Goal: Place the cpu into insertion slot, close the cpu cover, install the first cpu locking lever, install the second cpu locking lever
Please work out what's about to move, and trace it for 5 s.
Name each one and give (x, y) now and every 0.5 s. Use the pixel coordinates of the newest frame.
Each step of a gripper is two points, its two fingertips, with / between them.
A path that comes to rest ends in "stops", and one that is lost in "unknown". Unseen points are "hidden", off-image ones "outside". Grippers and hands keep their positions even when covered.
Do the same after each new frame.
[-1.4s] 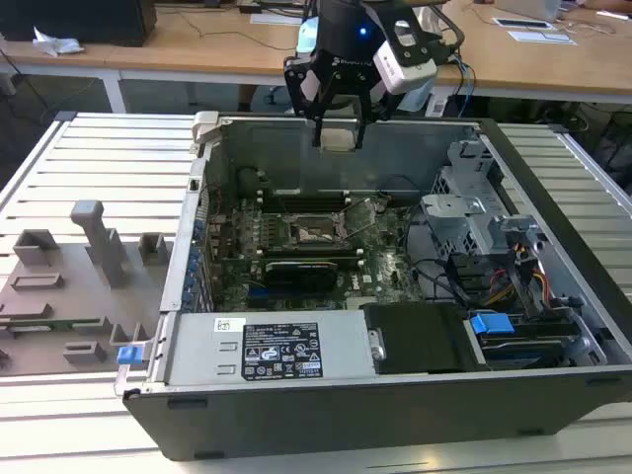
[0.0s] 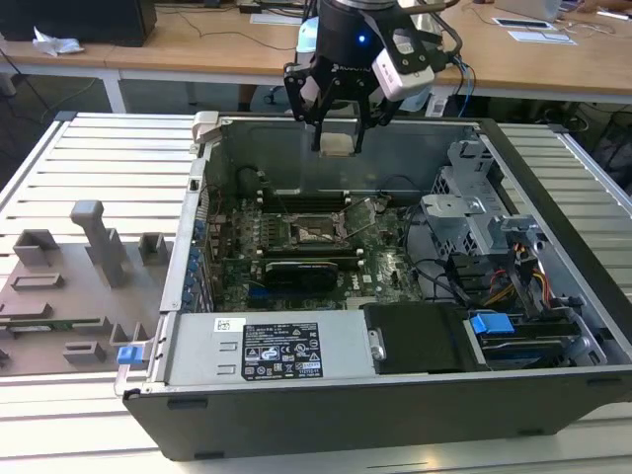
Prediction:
silver cpu chip: (337, 145) (336, 148) (336, 151) (336, 153) (335, 156) (335, 159) (334, 163) (334, 167) (333, 172) (332, 176) (332, 180)
gripper: (353, 150)/(318, 149) (352, 152)/(318, 151) (352, 155)/(318, 153) (351, 158)/(318, 157) (351, 160)/(318, 159) (350, 163)/(317, 162) (350, 167)/(317, 165) (349, 171)/(317, 169) (349, 175)/(316, 174) (348, 181)/(316, 179) (347, 184)/(315, 183)

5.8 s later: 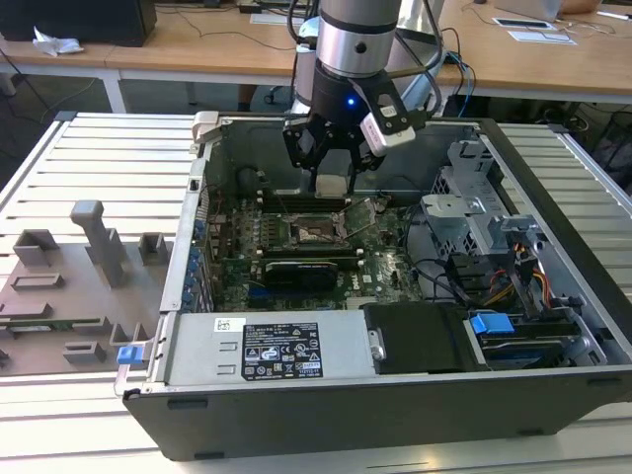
silver cpu chip: (331, 187) (330, 189) (330, 192) (330, 194) (329, 197) (329, 200) (329, 203) (328, 205) (328, 207) stops
gripper: (346, 190)/(315, 189) (346, 192)/(315, 191) (345, 195)/(314, 194) (345, 198)/(314, 197) (344, 200)/(314, 199) (344, 203)/(314, 202) (344, 206)/(313, 205) (343, 209)/(313, 208) (343, 211)/(313, 210) (342, 213)/(313, 212) (342, 216)/(313, 215)

